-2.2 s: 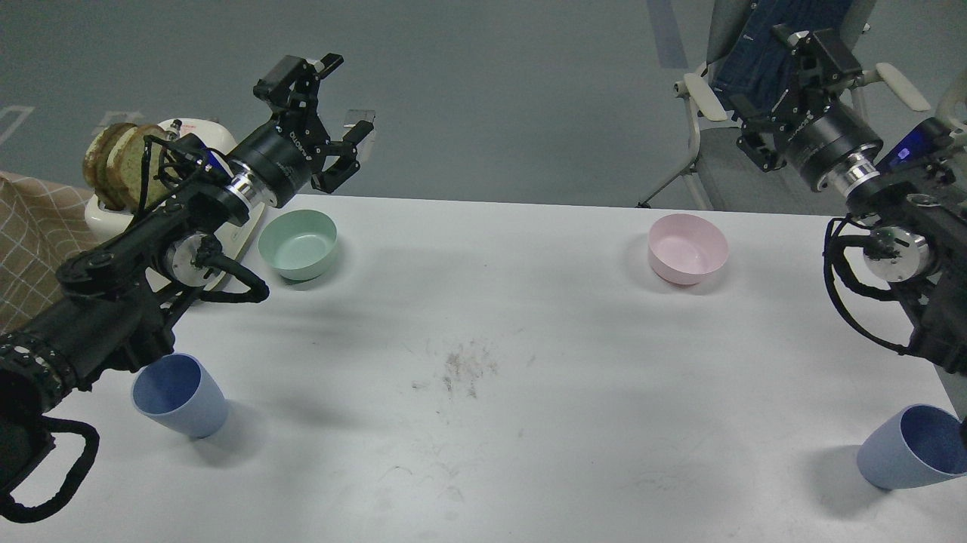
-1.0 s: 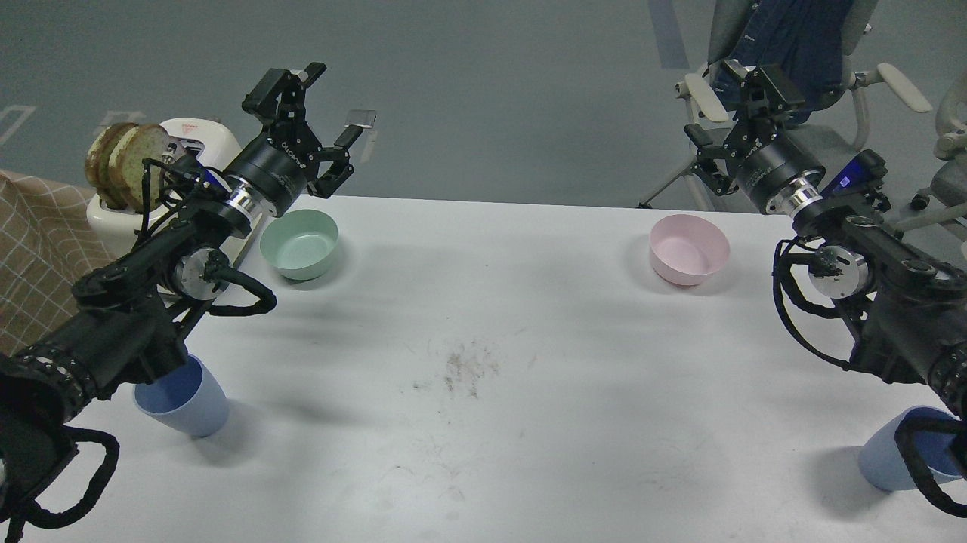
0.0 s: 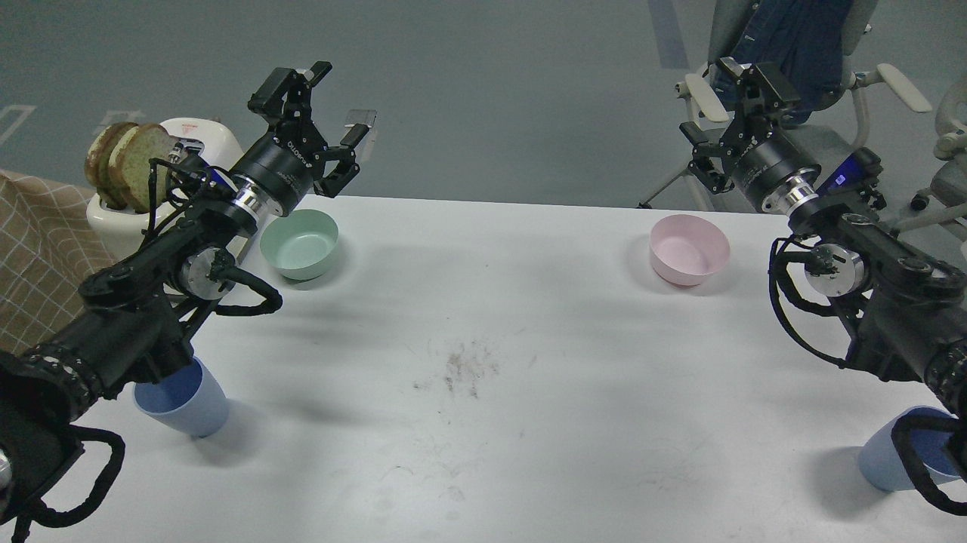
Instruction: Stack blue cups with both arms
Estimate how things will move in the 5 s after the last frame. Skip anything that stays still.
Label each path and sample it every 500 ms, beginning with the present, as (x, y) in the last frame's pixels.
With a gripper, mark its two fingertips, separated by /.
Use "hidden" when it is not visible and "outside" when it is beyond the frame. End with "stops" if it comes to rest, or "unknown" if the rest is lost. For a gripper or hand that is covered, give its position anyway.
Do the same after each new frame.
blue cup: (181, 395) (181, 395) (181, 395) (181, 395) (181, 395) (178, 396) (224, 336) (355, 294) (520, 330) (551, 354) (547, 362)
robot's left gripper: (327, 68)/(364, 125) (315, 25)/(351, 87) (259, 80)/(234, 100) (137, 332)/(84, 306) (164, 369)/(121, 349) (148, 377)/(148, 377) (167, 350)/(167, 350) (348, 249)/(348, 249) (549, 311)/(549, 311) (550, 324)/(550, 324) (549, 336)/(549, 336)
robot's right gripper: (722, 62)/(686, 122) (723, 58)/(687, 117) (726, 58)/(690, 118) (722, 58)/(686, 118) (722, 58)/(687, 118) (724, 60)/(688, 120) (726, 55)/(690, 115) outside/(680, 17) outside outside outside

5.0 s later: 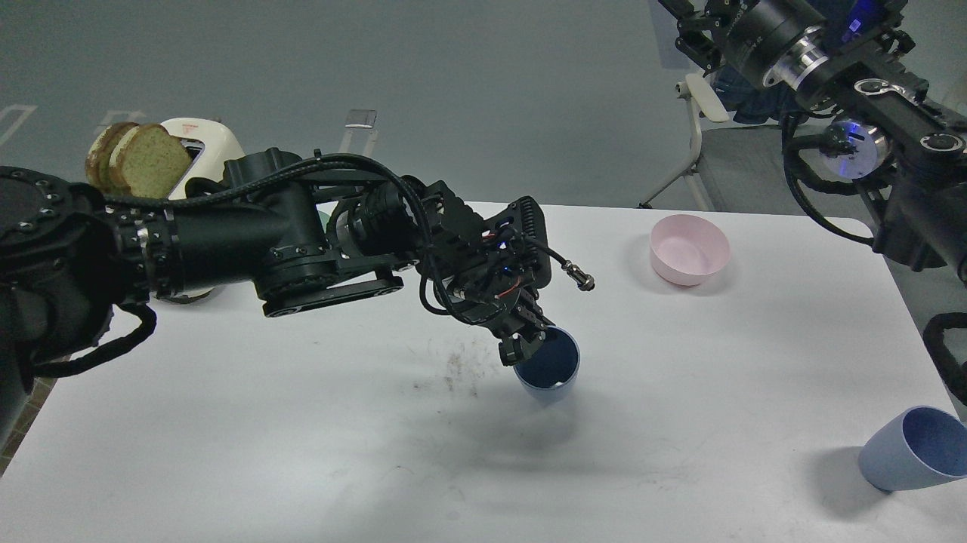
blue cup: (913, 448) (913, 448) (913, 448) (913, 448) (913, 448) (913, 448) (908, 447) (857, 373) (715, 224) (626, 277) (583, 324)
robot's left gripper: (549, 340)/(548, 333) (558, 355)/(547, 302) (605, 64)/(564, 76) outside/(434, 43) (450, 3)/(449, 62) (450, 10)/(449, 68) (442, 15)/(442, 72) (441, 16)/(441, 73) (441, 15)/(441, 73) (441, 14)/(441, 72) (436, 8)/(437, 67)
robot's right gripper: outside outside outside/(745, 7) (948, 151)/outside outside (943, 423)/outside (923, 445)/(923, 445) (914, 380)/(914, 380) (734, 204)/(734, 204) (615, 272)/(615, 272) (590, 303)/(590, 303)

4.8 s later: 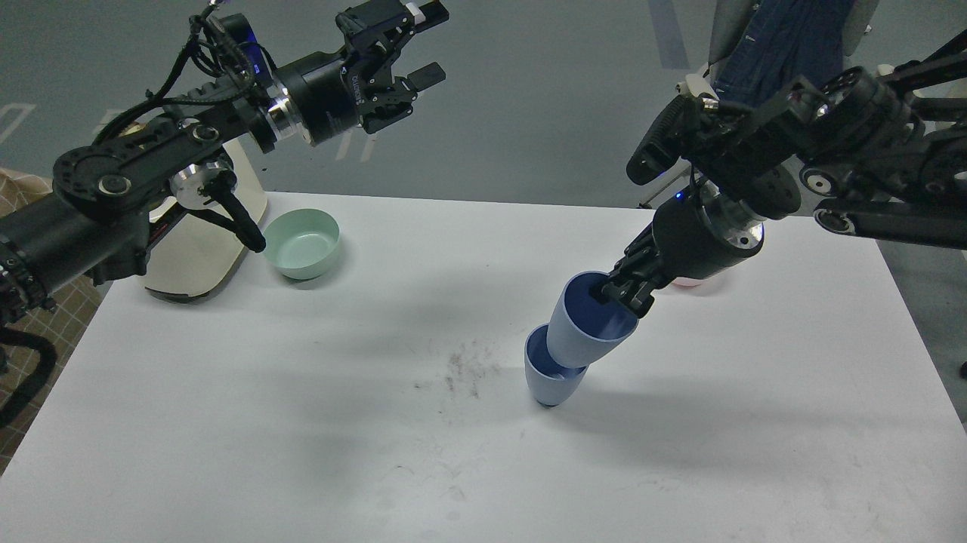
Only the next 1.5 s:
blue cup: (591, 320) (571, 332) (559, 343) (561, 345)
robot's left gripper: (440, 11)/(441, 70) (431, 0)/(433, 60) outside/(431, 51) outside/(426, 54)
robot's right gripper: (602, 296)/(602, 296) (583, 307)/(583, 307) (573, 321)/(587, 297) (544, 226)/(588, 194)

